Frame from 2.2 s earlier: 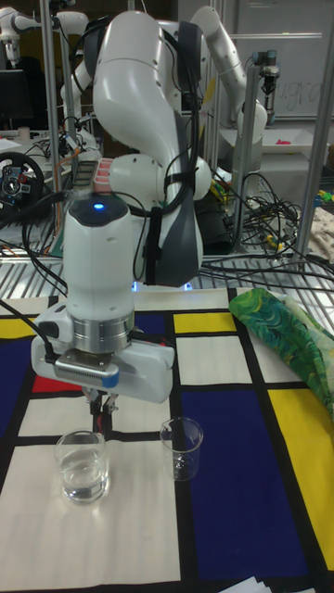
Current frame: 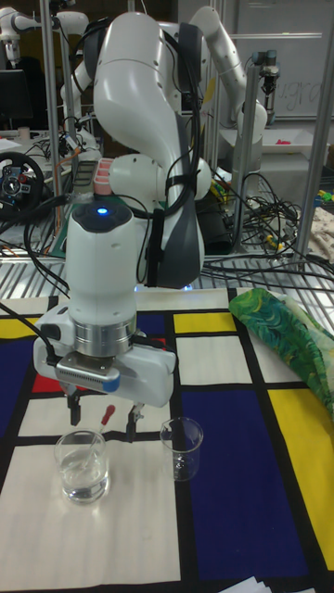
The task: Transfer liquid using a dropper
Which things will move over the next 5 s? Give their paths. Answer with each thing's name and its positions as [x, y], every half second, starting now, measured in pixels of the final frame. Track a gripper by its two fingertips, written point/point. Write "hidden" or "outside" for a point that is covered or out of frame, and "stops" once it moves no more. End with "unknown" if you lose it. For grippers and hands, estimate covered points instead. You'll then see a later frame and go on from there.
robot gripper: [75, 423]/[130, 440] [79, 413]/[133, 431] [82, 403]/[135, 422] [82, 403]/[135, 423] [81, 402]/[134, 424] [84, 404]/[136, 427] [86, 405]/[137, 429] [88, 406]/[139, 431] [91, 406]/[141, 431] stops

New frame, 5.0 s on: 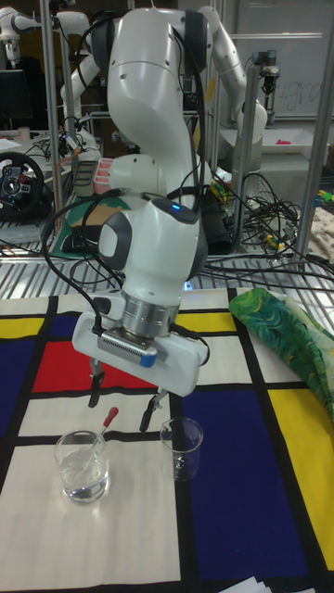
glass dropper with red bulb: [99, 439] [99, 439] [99, 439] [99, 439] [99, 439] [99, 439] [99, 439] [96, 440] [92, 441] stops
glass beaker with water: [82, 466] [82, 466] [82, 466] [82, 466] [82, 466] [82, 466] [82, 466] [79, 468] [74, 470] stops
robot gripper: [92, 405]/[143, 430] [95, 407]/[139, 429] [98, 409]/[134, 427] [100, 410]/[130, 425] [103, 412]/[125, 423] [106, 413]/[121, 421] [109, 415]/[117, 419] [106, 418]/[113, 421] [102, 421]/[110, 424] stops

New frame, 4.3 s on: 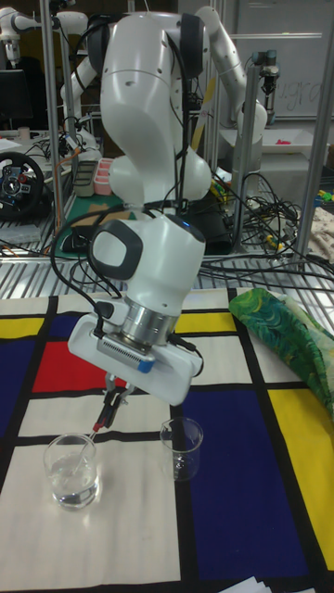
robot gripper: [100, 423]/[108, 426] [101, 420]/[108, 424] [101, 418]/[108, 422] [101, 417]/[109, 421] [96, 415]/[114, 424] [83, 408]/[127, 430] [81, 407]/[130, 431] [81, 410]/[132, 434] [82, 415]/[134, 439] [79, 419]/[131, 444] [77, 423]/[128, 448]

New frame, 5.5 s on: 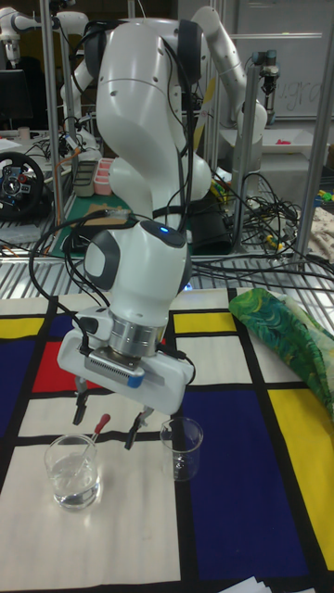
robot gripper: [77, 423]/[128, 448] [84, 427]/[121, 445] [92, 432]/[111, 441] [97, 434]/[106, 439] [96, 433]/[108, 439] [94, 431]/[109, 439] [85, 427]/[118, 443] [76, 422]/[126, 448] [75, 423]/[126, 449] [75, 425]/[125, 452] [74, 426]/[124, 454]

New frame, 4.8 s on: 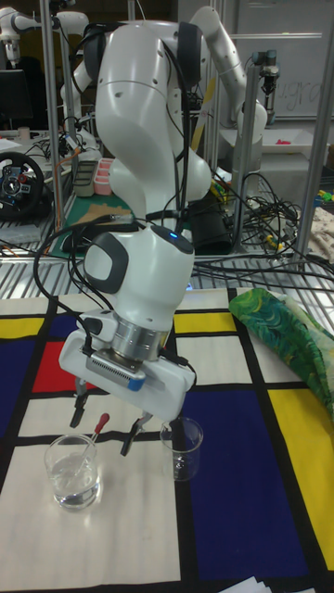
glass dropper with red bulb: [90, 445] [90, 445] [91, 445] [92, 446] [93, 446] [91, 440] [89, 432] [87, 424] [86, 417] [85, 411] [88, 407]
robot gripper: [74, 426]/[124, 454] [74, 426]/[124, 454] [79, 429]/[119, 451] [86, 433]/[111, 447] [92, 437]/[104, 444] [92, 430]/[101, 435] [89, 419]/[99, 424] [87, 409]/[97, 414] [86, 401]/[96, 406] [86, 393]/[96, 398] [89, 389]/[100, 394]

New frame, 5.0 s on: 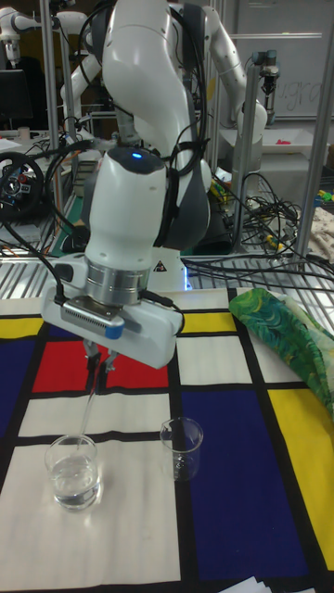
glass dropper with red bulb: [88, 407] [95, 395] [102, 383] [115, 370] [132, 370] [149, 370] [165, 373] [176, 389] [185, 402] [184, 410] [184, 418]
robot gripper: [89, 389]/[100, 394] [96, 375]/[106, 380] [102, 360]/[113, 365] [115, 349]/[125, 354] [130, 349]/[141, 355] [146, 349]/[157, 355] [161, 352]/[171, 358] [173, 366]/[183, 372] [182, 377]/[193, 383] [182, 387]/[192, 393] [182, 396]/[191, 402]

